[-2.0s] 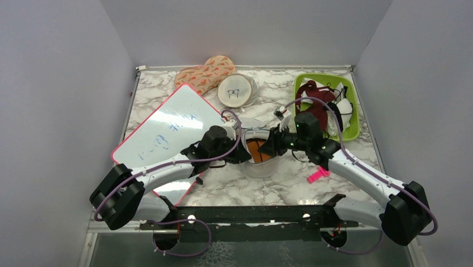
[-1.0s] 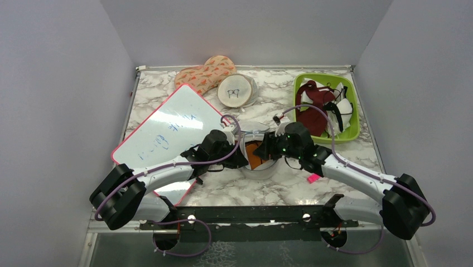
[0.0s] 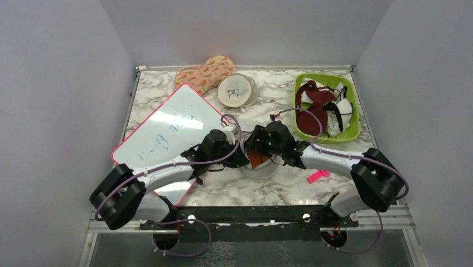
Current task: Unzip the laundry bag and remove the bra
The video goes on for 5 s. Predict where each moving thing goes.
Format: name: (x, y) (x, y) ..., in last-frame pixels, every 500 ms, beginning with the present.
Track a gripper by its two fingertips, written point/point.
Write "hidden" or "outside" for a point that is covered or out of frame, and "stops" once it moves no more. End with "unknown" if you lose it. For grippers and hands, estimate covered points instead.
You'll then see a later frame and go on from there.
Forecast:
orange bra with black straps: (259, 156) (259, 156) (261, 156) (260, 156) (262, 149) (261, 134) (274, 124) (293, 111) (302, 114) (310, 116) (314, 118)
robot's right gripper: (242, 145)/(254, 149) (246, 145)/(254, 148) (255, 142)/(256, 142) (260, 150)/(261, 150) (258, 144)/(258, 144) (258, 131)/(259, 131) (273, 118)/(274, 118) (290, 99)/(292, 99) (312, 73)/(313, 73) (314, 99)/(315, 99) (325, 116)/(326, 116)

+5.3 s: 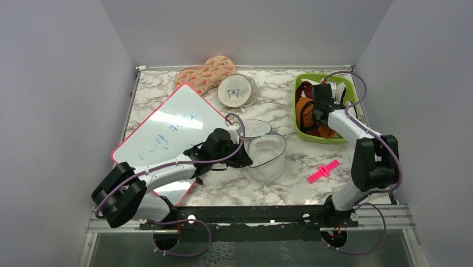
robot's left gripper: (252, 162)/(253, 162) (252, 162)/(253, 162) (246, 160)/(257, 163) (241, 147)/(258, 153) (238, 141)/(256, 143) (239, 143)/(252, 133) (246, 140)/(251, 133) (253, 121)/(254, 120) (261, 120)/(262, 121) (265, 134)/(265, 136) (265, 133)/(266, 135)
robot's right gripper: (320, 117)/(325, 118) (310, 99)/(323, 100) (280, 131)/(289, 128) (268, 154)/(274, 150) (266, 172)/(271, 171) (267, 169)/(272, 169) (267, 168)/(273, 167) (268, 161)/(275, 159) (274, 144)/(283, 140) (280, 122)/(298, 121) (279, 109)/(294, 124)

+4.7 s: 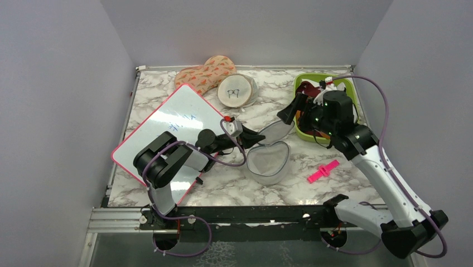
white mesh laundry bag: (270, 153) (269, 154) (264, 138) (260, 137) (272, 132) (274, 131) (262, 139) (260, 137) (263, 138) (265, 138) (268, 136)
robot's left gripper: (265, 134)/(265, 136) (265, 133)/(266, 135) (262, 130)/(264, 138) (237, 123)/(248, 144) (222, 124)/(237, 139) (226, 124)/(240, 137) (225, 126)/(239, 138) (225, 127)/(239, 139) (225, 128)/(239, 140) (225, 129)/(238, 141) (213, 124)/(232, 132)
robot's right gripper: (279, 113)/(299, 119) (281, 115)/(291, 129) (283, 128)/(283, 129) (279, 131)/(279, 132) (303, 120)/(304, 120) (293, 123)/(294, 123) (275, 133)/(276, 132) (268, 125)/(270, 124) (272, 126)/(273, 126) (274, 132)/(276, 132) (277, 116)/(290, 112)

